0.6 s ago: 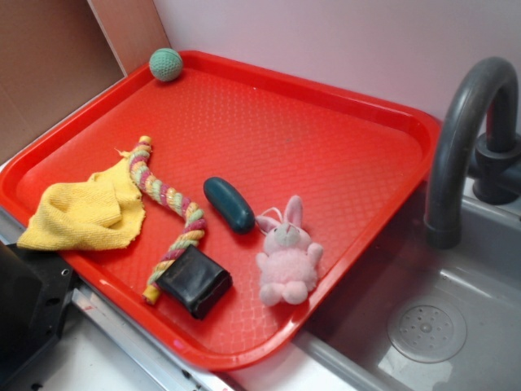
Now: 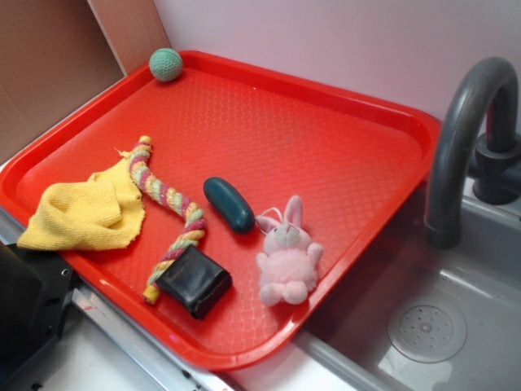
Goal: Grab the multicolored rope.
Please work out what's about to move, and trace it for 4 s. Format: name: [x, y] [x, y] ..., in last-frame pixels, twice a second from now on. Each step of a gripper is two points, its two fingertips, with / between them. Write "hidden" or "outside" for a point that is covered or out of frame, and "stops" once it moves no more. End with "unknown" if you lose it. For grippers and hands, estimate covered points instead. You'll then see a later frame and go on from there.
multicolored rope: [172, 214] [172, 214] [172, 214] [172, 214] [174, 214] [179, 213] [184, 212] [154, 140] [124, 68]
robot's right gripper: outside/[9, 53] [89, 71]/[70, 106] [145, 129]/[94, 167] [176, 156]/[133, 193] [194, 197]/[157, 235] [198, 212]/[176, 239] [195, 213]/[181, 232] [155, 133]/[153, 151] [115, 41]/[127, 55]

